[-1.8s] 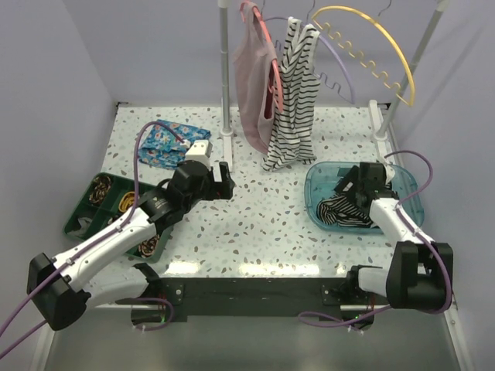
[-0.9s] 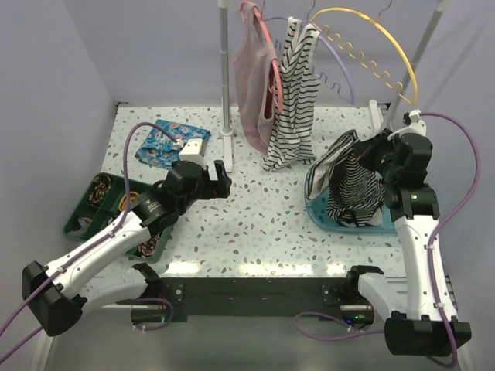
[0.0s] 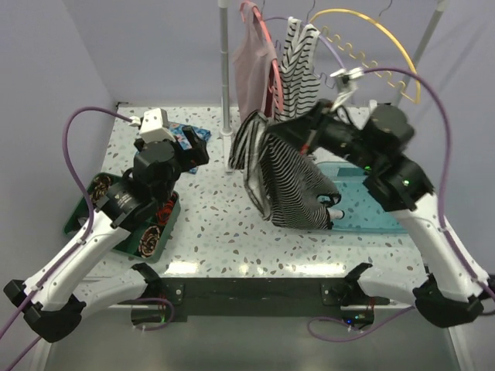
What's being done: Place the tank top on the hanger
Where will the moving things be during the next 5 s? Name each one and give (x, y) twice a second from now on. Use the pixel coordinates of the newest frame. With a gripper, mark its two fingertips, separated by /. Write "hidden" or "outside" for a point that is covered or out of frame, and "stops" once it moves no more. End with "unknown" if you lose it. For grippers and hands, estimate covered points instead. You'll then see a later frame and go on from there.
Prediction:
black and white striped tank top: (282, 174) (250, 219) (244, 231) (244, 231) (244, 231) (244, 231) (244, 231) (245, 228) (235, 206) (242, 167) (244, 192)
robot's left gripper: (173, 148)/(203, 141) (157, 151)/(187, 141) (233, 186)/(257, 191) (286, 169)/(305, 178) (295, 174)/(311, 185) (296, 179)/(310, 189) (300, 184)/(306, 188) (285, 188)/(285, 188) (222, 150)/(222, 150) (189, 109)/(189, 109) (207, 211)/(212, 211)
robot's right gripper: (269, 127)/(269, 127) (201, 228)/(215, 218) (285, 200)/(306, 198) (321, 207)/(337, 211) (318, 210)/(329, 214) (320, 210)/(326, 212) (320, 209)/(325, 211) (322, 202)/(322, 202) (309, 163)/(309, 163) (315, 95)/(315, 95) (282, 212)/(291, 213)

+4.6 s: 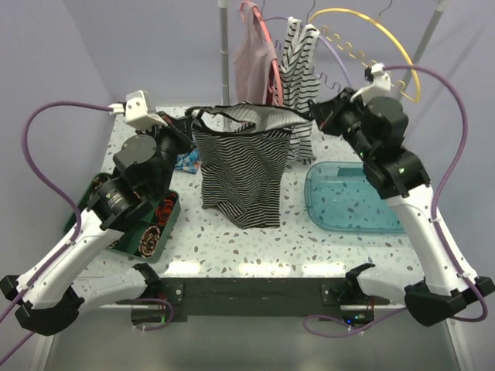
black and white striped tank top: (243, 161) (244, 197) stops
robot's left gripper: (190, 117)/(190, 117) (205, 212)/(215, 211) (204, 184)/(223, 182) (195, 170)/(217, 171) (195, 171)/(218, 174) (196, 173)/(220, 177) stops
robot's right gripper: (312, 107)/(312, 107) (282, 212)/(293, 213) (307, 151)/(324, 150) (330, 74)/(352, 75) (384, 28)/(408, 32) (383, 31)/(403, 36) (371, 53)/(387, 56) (371, 60)/(384, 63) (358, 63)/(370, 64) (364, 79)/(374, 81) (368, 71)/(376, 72)

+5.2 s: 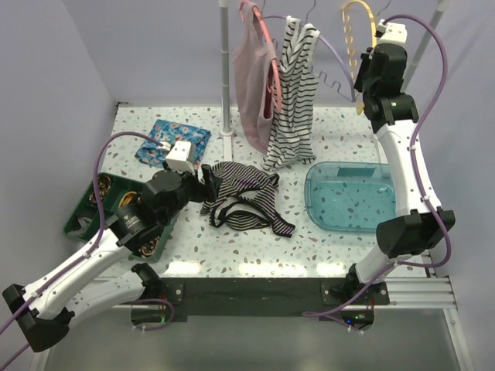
yellow hanger: (360, 50) (369, 43) (382, 51) (386, 78) (365, 138) (332, 188) (328, 185) (313, 188) (299, 198) (290, 198) (286, 198)
robot's left gripper: (198, 174)/(221, 178) (198, 174)/(221, 178) (197, 175)/(220, 178) (200, 176)/(223, 179) (207, 186)/(226, 186) (196, 210)/(209, 208) (205, 212)/(213, 211) (207, 213)/(216, 212) (208, 211)/(216, 210) (211, 216)/(218, 216) (215, 213)/(215, 213)
robot's right gripper: (367, 72)/(370, 73) (373, 69)/(376, 70) (385, 80)/(388, 81) (390, 106)/(393, 107) (366, 170)/(368, 171) (334, 212)/(336, 212) (357, 199)/(359, 200) (331, 212)/(333, 212) (323, 212)/(324, 212) (312, 214)/(313, 214) (311, 210)/(313, 209)

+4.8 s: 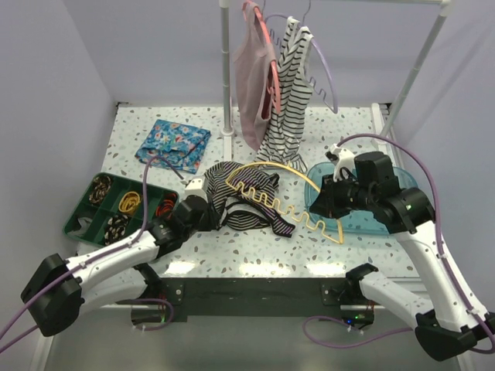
black and white striped tank top: (244, 197) (244, 197) (244, 197) (242, 197) (236, 199) (232, 200) (229, 201) stops
yellow hanger: (288, 196) (282, 204) (279, 206) (263, 203) (255, 204) (251, 197) (247, 189) (244, 187) (234, 190) stops
robot's left gripper: (214, 215)/(219, 215) (212, 195)/(212, 195) (211, 190)/(211, 190) (210, 181)/(210, 181) (206, 175)/(206, 175) (212, 172)/(212, 172) (208, 172)/(208, 172) (208, 169)/(208, 169) (207, 164)/(211, 165) (212, 164)/(225, 167) (225, 158)/(239, 161)
robot's right gripper: (311, 208)/(313, 208) (309, 217)/(311, 216) (303, 219)/(305, 218) (284, 217)/(285, 216) (280, 218)/(282, 217) (269, 211)/(270, 210) (274, 203)/(275, 201) (266, 200)/(267, 199) (254, 203)/(256, 202) stops

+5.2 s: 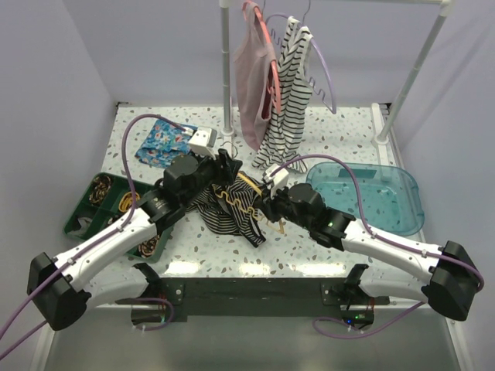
yellow hanger: (233, 189) (231, 189) (228, 187) (230, 180) (232, 175) (232, 176) (232, 177) (230, 177) (225, 178) (221, 178) (221, 172)
robot's left gripper: (226, 158)/(241, 162) (232, 161)/(233, 161) (222, 159)/(222, 159) (221, 149)/(221, 149) (223, 146)/(223, 146) (222, 148)/(223, 148) (223, 148)/(223, 148) (223, 150)/(223, 150) (214, 146)/(214, 146) (205, 153)/(206, 153) (205, 145)/(205, 145)
robot's right gripper: (255, 203)/(257, 201) (255, 203)/(256, 202) (268, 194)/(282, 186) (269, 221)/(279, 215) (246, 236)/(256, 227) (243, 234)/(252, 226) (242, 238)/(251, 229) (259, 230)/(259, 230) (279, 213)/(279, 213) (284, 202)/(284, 202) (282, 207)/(282, 207)

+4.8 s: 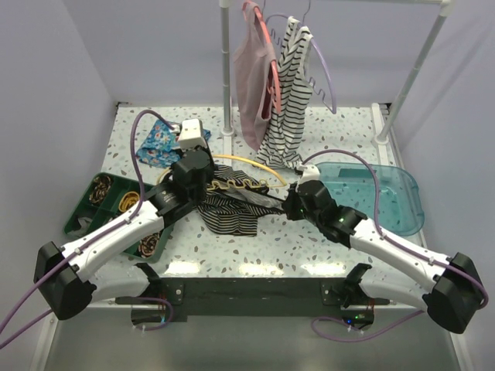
black and white striped tank top: (232, 199) (232, 199) (232, 199) (232, 198) (233, 197) (233, 195) (231, 195) (231, 194) (231, 188) stops
yellow hanger: (220, 172) (222, 170) (219, 165) (218, 165) (217, 169) (217, 171) (217, 172) (222, 172) (228, 162) (228, 151) (224, 155)
robot's left gripper: (204, 146)/(204, 146) (205, 143)/(205, 143) (201, 140)/(201, 140) (198, 140)/(198, 140) (199, 143)/(199, 143) (199, 145)/(199, 145) (202, 146)/(202, 146) (211, 146)/(212, 146) (220, 135)/(220, 135) (223, 119)/(223, 119) (232, 121)/(232, 121)
robot's right gripper: (284, 205)/(284, 205) (281, 209)/(281, 209) (281, 208)/(281, 208) (289, 200)/(289, 200) (290, 187)/(290, 187) (290, 180)/(290, 180) (287, 179)/(287, 179) (277, 167)/(277, 167) (258, 147)/(258, 147) (271, 147)/(281, 144) (277, 169)/(295, 157)

